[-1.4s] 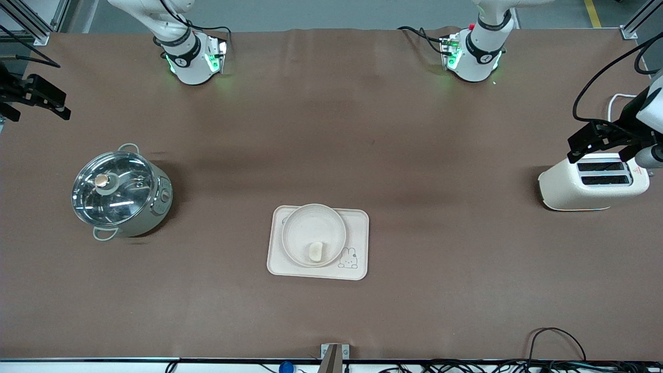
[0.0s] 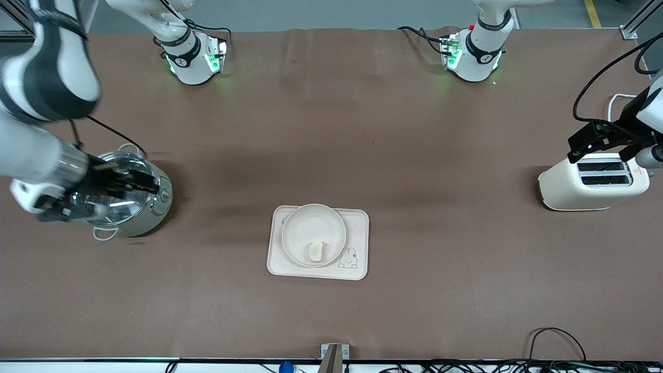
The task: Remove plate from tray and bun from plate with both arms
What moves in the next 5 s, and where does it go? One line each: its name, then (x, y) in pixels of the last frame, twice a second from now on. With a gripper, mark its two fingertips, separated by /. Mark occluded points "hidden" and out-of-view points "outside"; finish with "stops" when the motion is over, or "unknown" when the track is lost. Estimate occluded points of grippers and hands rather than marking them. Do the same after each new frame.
round cream plate: (314, 235) (314, 235) (314, 235) (314, 235) (313, 241) (312, 236) (309, 197) (314, 169) (326, 164) stops
small pale bun: (316, 251) (316, 251) (316, 251) (316, 251) (315, 257) (313, 251) (311, 213) (317, 183) (330, 176) stops
robot's left gripper: (572, 160)/(619, 158) (572, 160)/(619, 158) (572, 160)/(619, 158) (572, 160)/(619, 158) (572, 160)/(619, 158) (572, 160)/(619, 158) (572, 160)/(619, 158) (572, 160)/(619, 158) (572, 160)/(619, 158) (569, 159)/(616, 158) (481, 158)/(521, 153)
robot's right gripper: (122, 194)/(155, 190) (218, 217)/(247, 217) (261, 224)/(287, 228) (277, 233)/(292, 235) (284, 236)/(285, 237) (281, 239)/(282, 239) (274, 200)/(276, 200) (283, 167)/(285, 166) (297, 167)/(298, 167) (283, 166)/(297, 166) (226, 164)/(253, 166)

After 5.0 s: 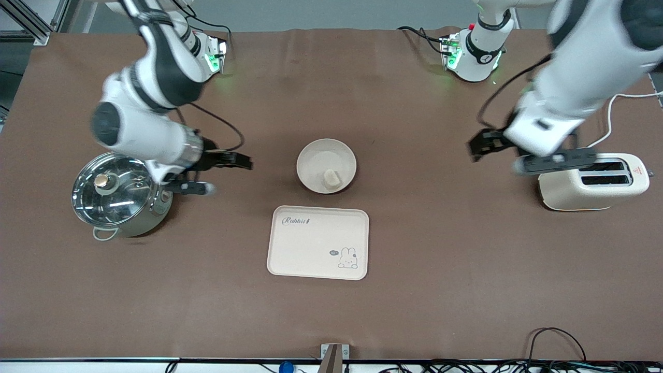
small pale bun: (331, 178) (331, 178) hidden hidden hidden hidden hidden (468, 223) (459, 226) (457, 238) (447, 246)
robot's left gripper: (476, 158)/(516, 153) (358, 193)/(391, 186) (320, 201)/(348, 193) (315, 193)/(341, 184) (320, 185)/(343, 177) (324, 185)/(337, 180) (368, 196)/(371, 195) (461, 227)/(463, 227) (447, 228)/(458, 228) (448, 232)/(477, 232) (468, 229)/(502, 229)
robot's right gripper: (223, 164)/(250, 166) (107, 169)/(146, 170) (16, 134)/(61, 134) outside/(46, 119) (20, 122)/(66, 121) stops

